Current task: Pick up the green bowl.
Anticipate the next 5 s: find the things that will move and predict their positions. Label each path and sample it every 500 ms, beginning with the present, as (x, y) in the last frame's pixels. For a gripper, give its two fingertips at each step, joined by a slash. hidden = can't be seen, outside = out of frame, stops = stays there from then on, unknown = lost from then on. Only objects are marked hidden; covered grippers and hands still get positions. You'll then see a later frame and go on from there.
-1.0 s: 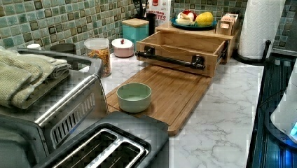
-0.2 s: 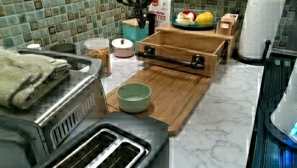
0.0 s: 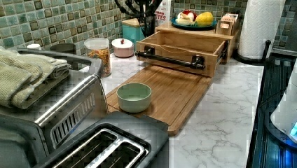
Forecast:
green bowl: (134, 97) (134, 97) (134, 97) (134, 97) (134, 97) (134, 97) (134, 97) (139, 95) (137, 94) (142, 93) (145, 72)
black robot gripper: (145, 39)/(148, 35) (139, 54)/(143, 48) (123, 59)/(148, 56) (124, 67)/(155, 65) (128, 80)/(157, 78) (139, 90)/(168, 89) (143, 99)/(172, 99) (146, 102)/(168, 105) (151, 100)/(154, 102) (157, 97)/(161, 98) (160, 77)/(163, 78)

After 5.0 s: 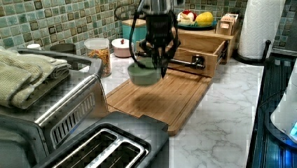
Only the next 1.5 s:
green bowl: (145, 72) (142, 36) (130, 9) (134, 3)
black robot gripper: (160, 77)/(163, 78) (158, 41)/(161, 42) (146, 15)/(149, 16) (149, 8)/(153, 10)

